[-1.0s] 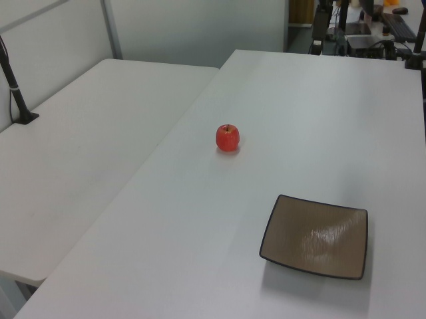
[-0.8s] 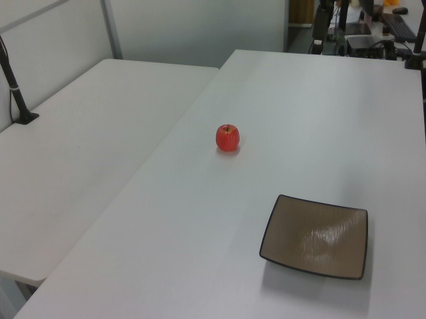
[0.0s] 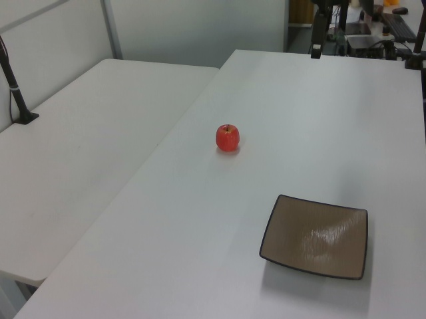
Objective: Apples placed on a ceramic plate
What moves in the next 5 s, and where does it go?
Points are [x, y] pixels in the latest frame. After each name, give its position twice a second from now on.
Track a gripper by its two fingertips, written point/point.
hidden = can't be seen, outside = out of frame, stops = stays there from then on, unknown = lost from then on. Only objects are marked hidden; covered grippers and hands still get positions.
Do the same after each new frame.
red apple: [228, 138] [228, 138] [228, 138] [228, 138] [228, 138] [228, 138] [228, 137] [226, 135] [224, 103] [249, 73] [281, 74]
black robot gripper: [315, 57]/[317, 45] [291, 66]/[296, 52] [255, 73]/[264, 60] [231, 100]/[240, 86] [224, 125]/[233, 110] [224, 138]/[233, 123] [226, 145]/[235, 130] [226, 144]/[233, 131] [223, 113]/[231, 101] [247, 82]/[254, 70] [280, 83]/[284, 70]

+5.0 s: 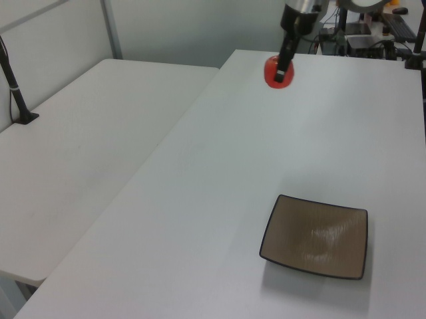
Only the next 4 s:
red apple: [279, 72] [307, 102] [321, 147] [326, 196] [319, 229] [322, 237] stops
black robot gripper: [278, 81]/[282, 68] [310, 113]/[311, 96] [326, 158]/[325, 138] [332, 207]/[328, 184] [324, 241]/[321, 218] [323, 246]/[317, 220] [316, 213]/[311, 187] [308, 111]/[310, 92] [304, 65]/[317, 52]

